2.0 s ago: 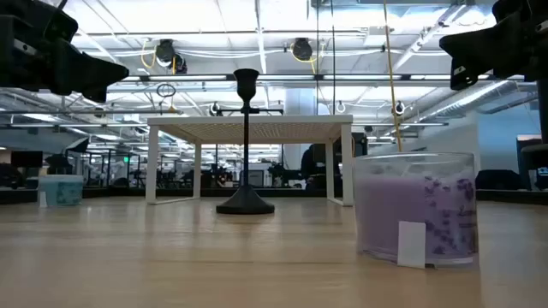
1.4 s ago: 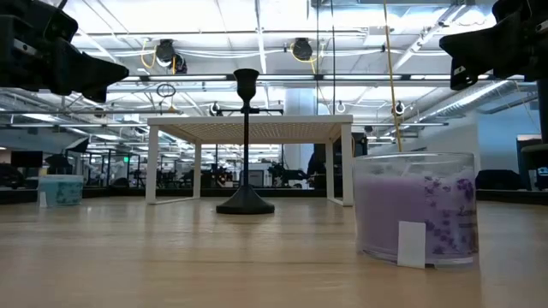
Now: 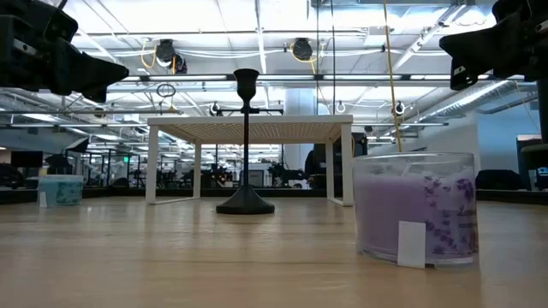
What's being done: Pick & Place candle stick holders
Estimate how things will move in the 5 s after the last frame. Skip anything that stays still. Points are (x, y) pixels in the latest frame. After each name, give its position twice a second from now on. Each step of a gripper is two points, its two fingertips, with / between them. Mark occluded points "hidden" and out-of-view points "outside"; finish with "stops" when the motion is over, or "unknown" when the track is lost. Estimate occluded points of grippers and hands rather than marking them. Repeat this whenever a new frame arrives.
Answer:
robot's right gripper: (441, 44)/(441, 44) (441, 44)/(441, 44) (441, 43)/(441, 44) (441, 44)/(441, 44) (441, 43)/(441, 44) (441, 44)/(441, 44) (441, 43)/(441, 44) (441, 44)/(441, 44) (441, 44)/(441, 44) (441, 43)/(441, 44) (442, 29)/(441, 30)

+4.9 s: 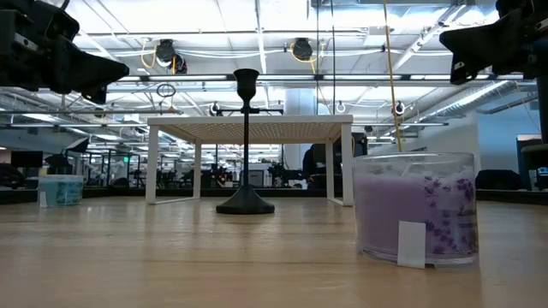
robot's left gripper: (127, 69)/(124, 67) (126, 78)/(122, 76) (136, 96)/(128, 91) (132, 82)/(129, 77) (135, 100)/(133, 98) (130, 119)/(128, 114) (119, 120)/(121, 115) (93, 153)/(96, 152) (84, 169)/(89, 170) (77, 176)/(81, 178) (68, 178)/(69, 179)
robot's right gripper: (441, 38)/(441, 38) outside (434, 9)/(434, 10) (408, 38)/(405, 46) (394, 49)/(388, 60) (386, 56)/(381, 67) (386, 60)/(380, 71) (387, 82)/(381, 90) (387, 87)/(382, 95) stops

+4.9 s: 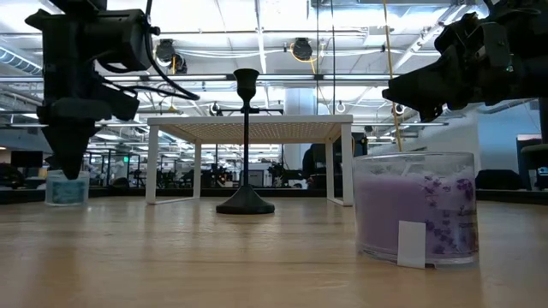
teal candle in glass jar: (67, 188) (64, 190) (63, 188) (51, 190) (51, 190) (52, 187) (54, 170) (62, 140) (122, 85) (190, 98) (200, 120)
robot's left gripper: (69, 179)/(69, 179) (72, 178)/(73, 178) (61, 173)/(61, 173) (55, 130)/(54, 130) (39, 169)/(32, 174) (28, 185)/(22, 188) (31, 187)/(31, 187) (52, 128)/(52, 128) (122, 59)/(122, 59) (194, 89)/(194, 89) (204, 112)/(204, 112)
robot's right gripper: (387, 87)/(382, 95) (387, 87)/(382, 95) (387, 87)/(382, 95) (387, 87)/(382, 95) (388, 94)/(382, 102) (388, 96)/(383, 104) (389, 98)/(383, 106) (387, 89)/(382, 97) stops

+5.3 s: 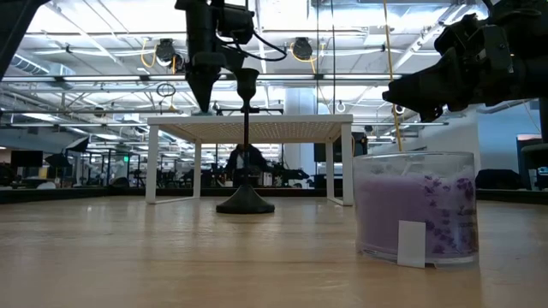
robot's left gripper: (203, 111)/(203, 111) (213, 108)/(214, 108) (208, 49)/(209, 48) (166, 29)/(163, 25) (166, 81)/(162, 78) (168, 80)/(164, 78) (168, 80)/(163, 78) (168, 80)/(163, 78) (169, 77)/(164, 75) (157, 62)/(152, 59) (155, 61)/(151, 58)
robot's right gripper: (387, 90)/(382, 98) (387, 90)/(382, 98) (388, 96)/(383, 104) (392, 110)/(386, 116) (388, 142)/(387, 141) (420, 165)/(420, 165) (423, 180)/(423, 180) (425, 182)/(424, 181) (424, 181)/(424, 181) (399, 136)/(399, 136) (346, 54)/(346, 54)

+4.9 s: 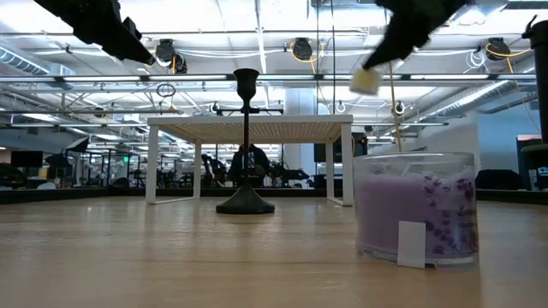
yellow candle in glass jar: (365, 80) (285, 69) (266, 99) (264, 109) (265, 116) hidden hidden hidden hidden hidden hidden
robot's right gripper: (364, 68)/(364, 68) (287, 61)/(287, 61) (262, 89)/(262, 89) (265, 107)/(265, 108) (266, 108)/(267, 109) (267, 109)/(267, 109) (266, 108)/(267, 109) (261, 63)/(261, 67) (298, 19)/(285, 36) (371, 62)/(349, 86) (390, 126)/(361, 148)

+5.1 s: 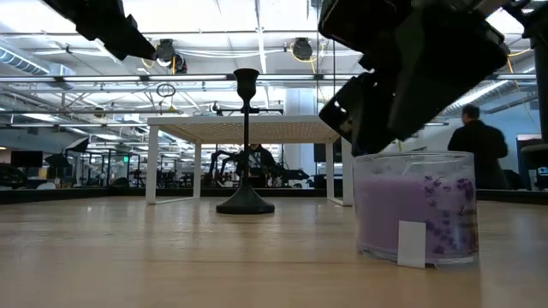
purple candle in glass jar: (415, 210) (417, 209) (419, 186) (396, 102) (347, 80) (325, 105) (323, 122) stops
robot's left gripper: (159, 57)/(155, 52) (159, 57)/(155, 53) (159, 57)/(155, 53) (159, 57)/(155, 53) (160, 57)/(156, 53) (163, 57)/(160, 54) (164, 57)/(161, 53) (163, 57)/(160, 54) (163, 57)/(160, 53) (173, 76)/(170, 72) (212, 127)/(211, 124)
robot's right gripper: (392, 132)/(363, 153) (387, 172)/(357, 189) (377, 190)/(374, 191) (365, 114)/(365, 114) (332, 60)/(332, 60) (321, 102)/(322, 103) (315, 115)/(315, 115) (312, 113)/(314, 114) (314, 80)/(315, 82) (325, 50)/(324, 58) (331, 79)/(327, 87)

